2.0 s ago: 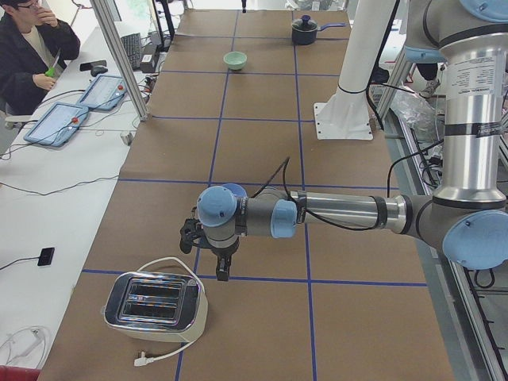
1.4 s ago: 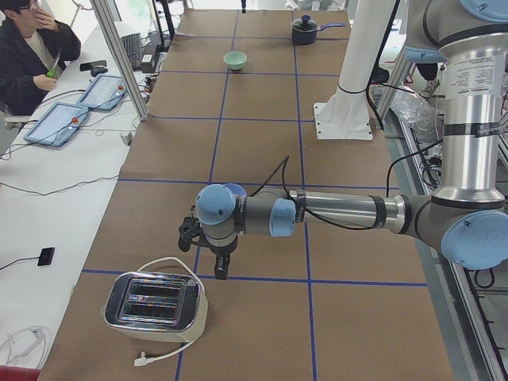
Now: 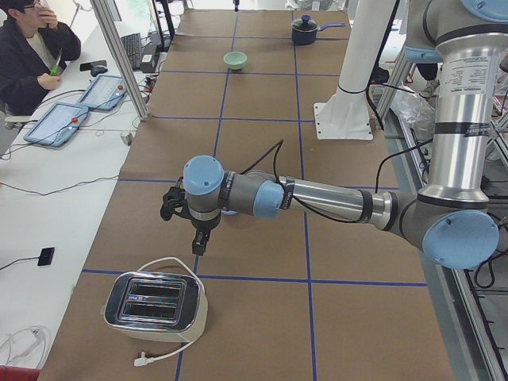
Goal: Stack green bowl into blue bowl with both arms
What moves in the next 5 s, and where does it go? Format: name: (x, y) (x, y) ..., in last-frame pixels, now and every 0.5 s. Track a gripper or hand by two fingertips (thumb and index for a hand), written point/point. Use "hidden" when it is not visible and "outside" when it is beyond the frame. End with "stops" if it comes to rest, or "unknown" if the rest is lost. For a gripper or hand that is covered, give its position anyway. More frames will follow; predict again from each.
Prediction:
blue bowl: (229, 199) (229, 199) (229, 199) (229, 199) (228, 194) (225, 176) (222, 159) (222, 140) (236, 115) (243, 113) (246, 113)
robot's left gripper: (202, 250)/(211, 223) (190, 234)/(202, 208) (193, 215)/(204, 192) (206, 218)/(215, 198) (213, 224)/(221, 206) (219, 214)/(220, 211) (221, 191)/(221, 191) (219, 150)/(219, 149) (236, 125)/(236, 125) (244, 122)/(244, 122) (244, 122)/(245, 120)
robot's right gripper: (236, 14)/(235, 7) (230, 15)/(226, 8) (227, 25)/(223, 18) (228, 32)/(223, 25) stops

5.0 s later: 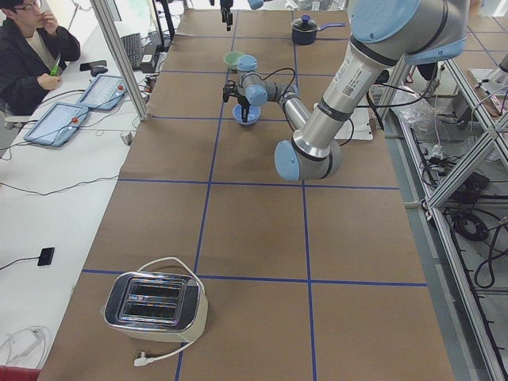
green bowl: (235, 60) (235, 60) (235, 60) (235, 60) (235, 60) (235, 60) (235, 60) (236, 60) (234, 63) (228, 71) (235, 88)
robot's left gripper: (244, 122)/(245, 120) (235, 126)/(237, 112) (211, 154)/(217, 137) (191, 209)/(203, 189) (207, 266)/(220, 241) (220, 281)/(231, 253) (221, 281)/(231, 253) (222, 282)/(232, 254) (224, 284)/(234, 256) stops
robot's right gripper: (228, 33)/(224, 25) (228, 33)/(224, 25) (229, 33)/(225, 26) (233, 34)/(228, 27) (237, 42)/(232, 35) (236, 53)/(230, 47) (237, 58)/(232, 53) (235, 58)/(234, 56) (229, 54)/(229, 54) (225, 62)/(225, 62) (237, 87)/(237, 86)

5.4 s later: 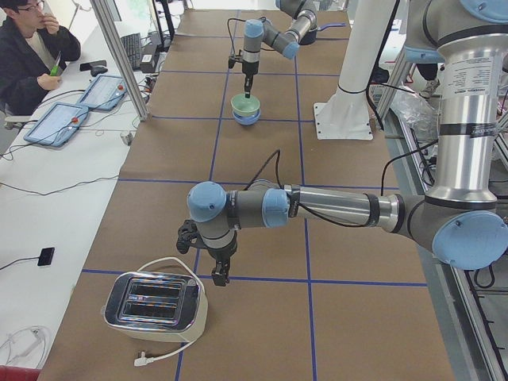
hand on the right: (45, 20)/(44, 17) (45, 20)/(44, 17) (45, 20)/(44, 17) (45, 20)/(44, 17) (45, 20)/(44, 17) (45, 20)/(42, 17) (44, 15)/(37, 15) (44, 10)/(32, 13) (44, 10)/(33, 13) stops
robot's left gripper: (226, 281)/(233, 252) (226, 281)/(233, 252) (226, 281)/(233, 252) (226, 281)/(233, 252) (226, 281)/(233, 253) (226, 281)/(233, 253) (227, 279)/(232, 250) (226, 274)/(230, 246) (225, 272)/(229, 244) (223, 267)/(228, 239) (223, 267)/(228, 239)
robot's right gripper: (246, 99)/(246, 98) (249, 102)/(249, 102) (249, 103)/(249, 103) (249, 103)/(249, 103) (247, 103)/(247, 103) (245, 104)/(247, 98) (229, 86)/(232, 78) (214, 53)/(215, 46) (222, 30)/(221, 23) (243, 15)/(242, 8) (249, 13)/(249, 7)

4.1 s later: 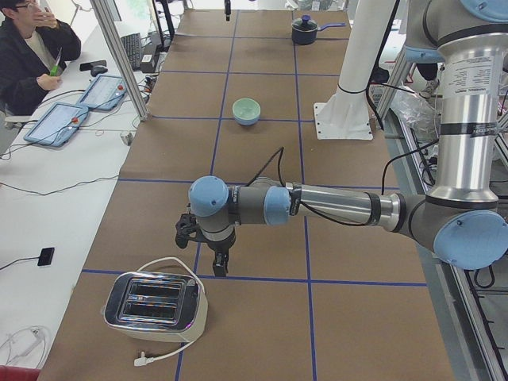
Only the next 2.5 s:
robot's right gripper: (227, 25)/(225, 18) (245, 14)/(245, 8) (250, 13)/(249, 7) stops

